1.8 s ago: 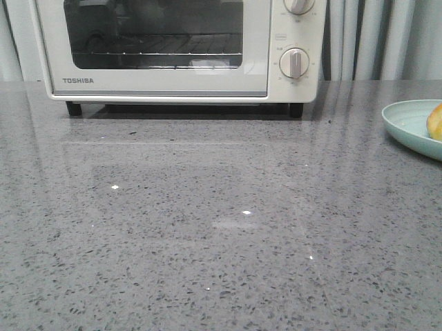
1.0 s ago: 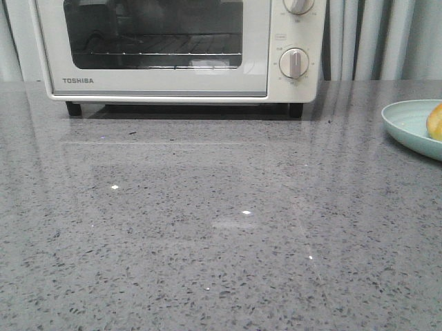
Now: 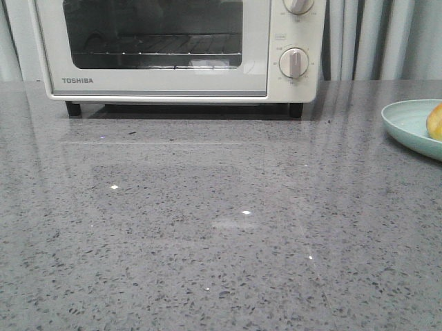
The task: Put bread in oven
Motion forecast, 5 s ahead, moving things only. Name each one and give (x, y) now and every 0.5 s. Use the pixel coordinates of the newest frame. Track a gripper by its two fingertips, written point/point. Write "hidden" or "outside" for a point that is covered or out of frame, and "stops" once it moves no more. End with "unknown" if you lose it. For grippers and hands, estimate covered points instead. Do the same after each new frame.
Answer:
oven door with glass window: (156, 40) (156, 40) (156, 40) (156, 40) (156, 40) (156, 40) (156, 40) (156, 40) (149, 84) (144, 119) (144, 119)

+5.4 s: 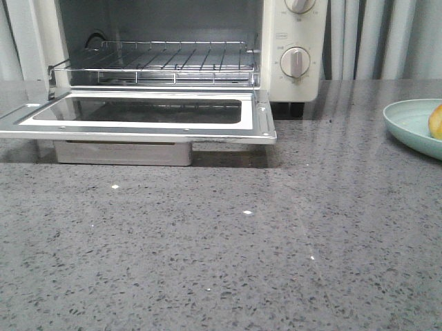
golden croissant bread: (437, 123) (437, 123) (437, 122) (439, 120) (429, 77) (409, 7) (320, 7) (233, 12) (189, 21) (179, 31) (175, 40)
black robot gripper: outside outside outside outside outside outside outside outside (168, 6)/(173, 7) (167, 12)/(172, 12) (164, 23)/(171, 21)

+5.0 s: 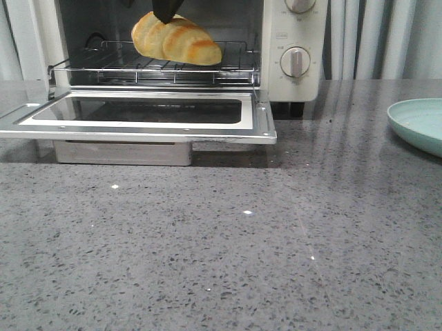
black robot gripper: (164, 23)/(171, 21) (161, 28)/(172, 23) (155, 23)/(170, 13) (148, 10)/(162, 0) outside outside outside outside outside outside outside

